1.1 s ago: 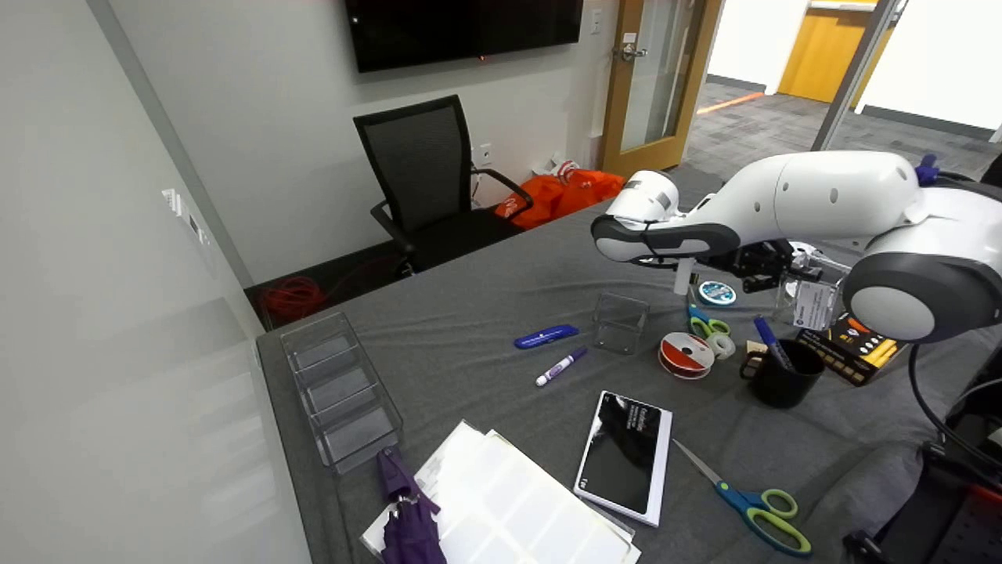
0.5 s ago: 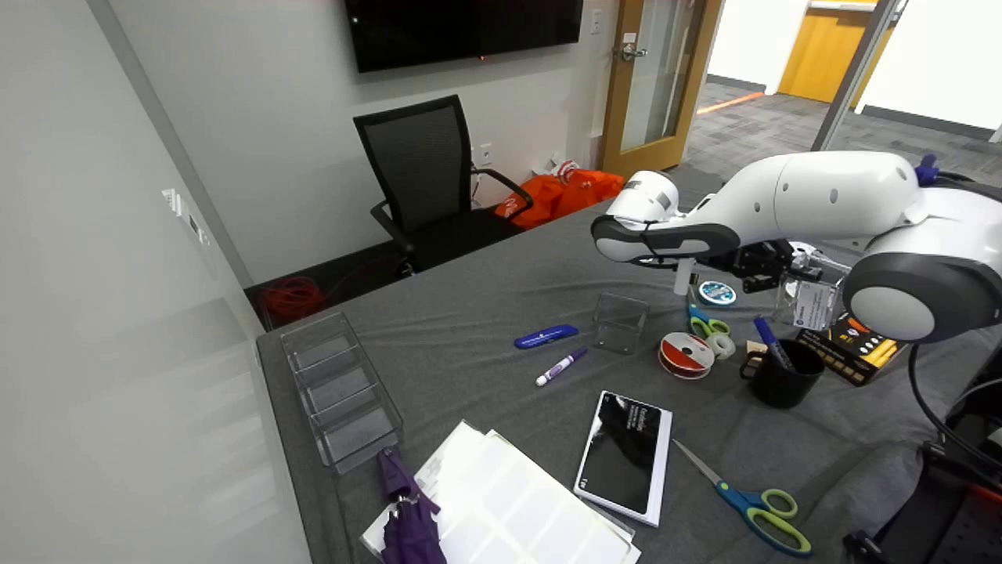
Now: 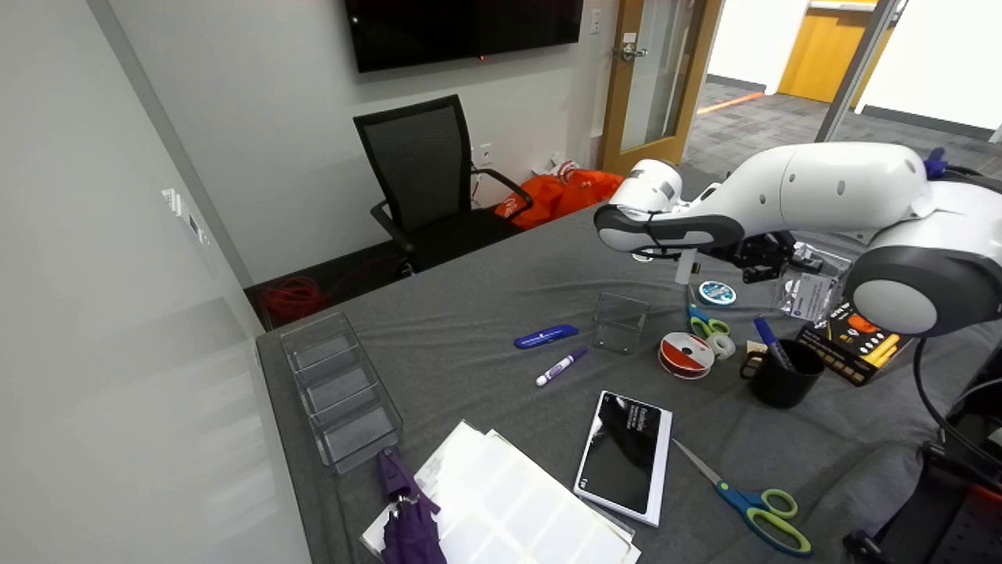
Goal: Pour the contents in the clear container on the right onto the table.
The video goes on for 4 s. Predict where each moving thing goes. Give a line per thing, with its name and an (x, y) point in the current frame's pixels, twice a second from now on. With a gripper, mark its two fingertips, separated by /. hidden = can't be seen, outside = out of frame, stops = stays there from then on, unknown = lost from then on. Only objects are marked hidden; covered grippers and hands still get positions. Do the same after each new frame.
clear plastic container with label: (809, 290) (783, 262) (729, 251) (660, 256) (636, 248) (628, 251) (627, 259) (629, 264) (631, 269)
gripper: (818, 271)/(817, 273) (800, 248)/(799, 250) (749, 245)/(748, 246) (686, 259)/(684, 259) (656, 251)/(655, 251) (648, 262)/(647, 262) (651, 266)/(648, 266) (664, 276)/(644, 276) (665, 274)/(633, 273)

